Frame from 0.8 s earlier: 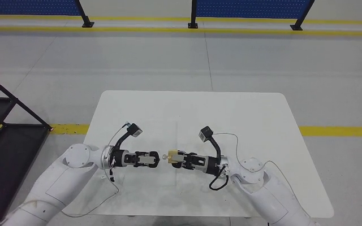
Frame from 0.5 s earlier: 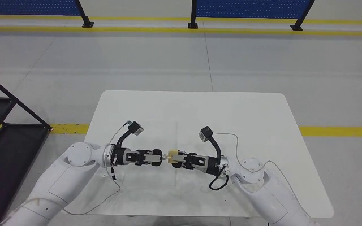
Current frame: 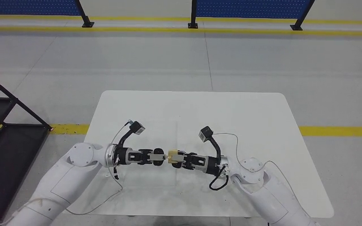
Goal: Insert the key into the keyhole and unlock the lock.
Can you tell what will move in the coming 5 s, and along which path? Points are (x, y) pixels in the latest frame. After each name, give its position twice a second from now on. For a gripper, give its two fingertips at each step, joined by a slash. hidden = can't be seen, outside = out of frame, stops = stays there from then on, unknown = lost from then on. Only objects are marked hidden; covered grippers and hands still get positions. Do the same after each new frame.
robot's left gripper: (165, 157)/(164, 158) (166, 156)/(166, 156) (169, 158)/(169, 158) (167, 158)/(167, 158) (168, 158)/(168, 159) (167, 159)/(167, 159) (167, 159)/(167, 159) (168, 159)/(168, 160) (169, 160)/(169, 160) stops

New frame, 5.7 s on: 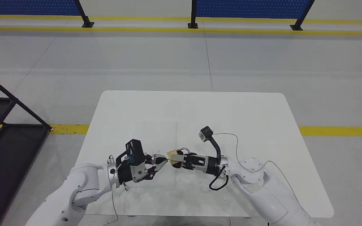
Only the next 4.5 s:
brass padlock: (178, 155) (178, 155) (178, 155) (178, 155) (181, 152) (192, 148) (194, 149) stops
silver key: (167, 160) (167, 160) (167, 160) (167, 160) (171, 157) (183, 151) (186, 151) (188, 151) stops
robot's left gripper: (168, 161)/(168, 162) (167, 157)/(169, 167) (141, 137)/(154, 171) (134, 136)/(147, 167) stops
robot's right gripper: (171, 158)/(171, 158) (171, 158)/(171, 158) (171, 158)/(171, 158) (171, 158)/(171, 158) (174, 155)/(174, 155) (186, 150)/(186, 150) (188, 151)/(189, 151) (185, 146)/(203, 152) (184, 137)/(210, 139) (183, 136)/(211, 134)

